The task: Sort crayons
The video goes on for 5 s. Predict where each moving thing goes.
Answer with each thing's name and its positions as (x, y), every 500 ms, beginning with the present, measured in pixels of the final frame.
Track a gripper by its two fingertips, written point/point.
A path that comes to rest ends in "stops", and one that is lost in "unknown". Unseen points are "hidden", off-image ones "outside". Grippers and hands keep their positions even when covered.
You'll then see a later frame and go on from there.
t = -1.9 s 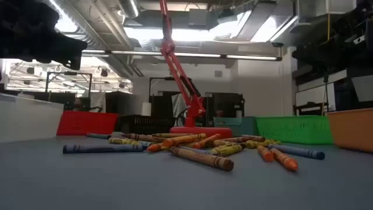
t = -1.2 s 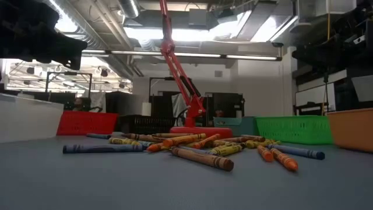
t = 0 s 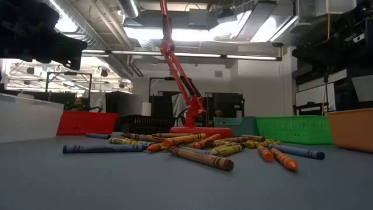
robot's right gripper: (293, 55)/(293, 55) (296, 40)/(292, 48) (295, 6)/(287, 21) (256, 28)/(253, 41) (238, 74)/(240, 81) (239, 113)/(243, 116) (238, 133)/(243, 134) (238, 136)/(244, 137) (239, 141)/(245, 141) stops

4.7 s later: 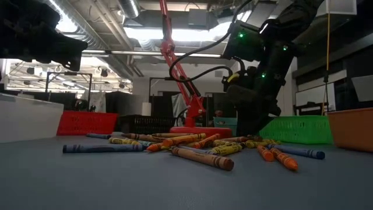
brown crayon: (252, 138) (261, 138) (269, 137) (273, 135) (266, 116) (257, 110) (249, 108) (242, 105) hidden hidden hidden
robot's left gripper: (86, 45)/(86, 45) (86, 45)/(86, 45) (86, 45)/(86, 45) (86, 45)/(86, 45) (86, 45)/(86, 45) (86, 45)/(86, 45) (86, 45)/(86, 45) (86, 45)/(86, 45) (87, 19)/(87, 19) outside (120, 9)/(116, 3)
robot's right gripper: (239, 141)/(245, 141) (241, 141)/(243, 141) (242, 141)/(242, 141) (243, 140)/(244, 140) (237, 114)/(237, 114) (226, 102)/(227, 102) (223, 96)/(223, 97) (226, 98)/(226, 98) stops

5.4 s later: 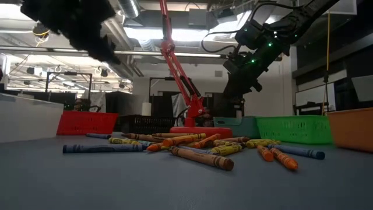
blue crayon: (100, 136) (100, 136) (98, 136) (95, 136) (100, 132) (117, 113) (125, 80) (110, 90) (94, 99) hidden hidden
robot's left gripper: (120, 65)/(116, 62) (114, 109)/(110, 109) (106, 130)/(101, 131) (101, 141)/(96, 142) (104, 140)/(104, 140) (147, 105)/(147, 105) (135, 81)/(135, 81) (102, 96)/(102, 96) (97, 99)/(97, 99) (103, 99)/(104, 101) (123, 101)/(125, 102)

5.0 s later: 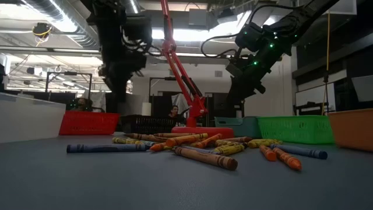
blue crayon: (108, 148) (108, 148) (108, 148) (109, 148) (109, 148) (110, 148) (110, 147) (109, 145) (103, 128) (123, 79) (116, 81)
robot's left gripper: (123, 101)/(125, 102) (132, 92)/(132, 89) (126, 67)/(123, 62) (116, 90)/(111, 85) (116, 146)/(113, 148) (111, 151)/(110, 152) (110, 151)/(110, 151) (110, 146)/(109, 146) (103, 141)/(103, 141) (129, 71)/(129, 71) (120, 81)/(120, 81)
robot's right gripper: (228, 101)/(232, 103) (228, 101)/(232, 103) (228, 101)/(232, 103) (228, 102)/(232, 103) (228, 102)/(232, 103) (229, 103)/(233, 104) (222, 85)/(225, 88) (223, 67)/(224, 72) (234, 54)/(232, 62) stops

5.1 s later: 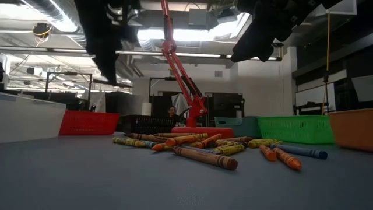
blue crayon: (112, 84) (104, 90) (106, 92) (107, 92) hidden hidden hidden hidden hidden hidden hidden
robot's left gripper: (114, 85)/(114, 85) (106, 90)/(106, 90) (104, 90)/(105, 91) (108, 91)/(110, 92) stops
robot's right gripper: (235, 53)/(233, 60) (229, 63)/(230, 69) (230, 86)/(231, 90) (229, 112)/(233, 114) (224, 135)/(229, 136) (229, 138)/(233, 139) (231, 139)/(236, 139) (229, 136)/(235, 137) (226, 143)/(233, 144) (227, 148)/(232, 148) (226, 146)/(227, 146)

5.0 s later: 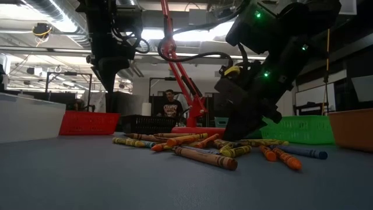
brown crayon: (235, 143) (235, 115) (233, 91) (241, 98) (243, 99) (243, 99) hidden hidden hidden hidden hidden
yellow crayon: hidden hidden hidden hidden hidden hidden hidden hidden hidden (121, 136) (107, 136)
robot's left gripper: (109, 91)/(111, 92) (109, 91)/(111, 92) (115, 90)/(117, 91) (125, 86)/(126, 87) (128, 83)/(131, 82) (128, 99)/(131, 99) (125, 118)/(130, 118) (131, 126)/(136, 126) (129, 136)/(134, 137) (133, 138)/(139, 138) (135, 138)/(137, 138)
robot's right gripper: (226, 146)/(227, 146) (221, 107)/(222, 108) (225, 90)/(226, 90) (235, 97)/(236, 98) (237, 98)/(238, 98) (237, 98)/(239, 98) (234, 98)/(239, 99) stops

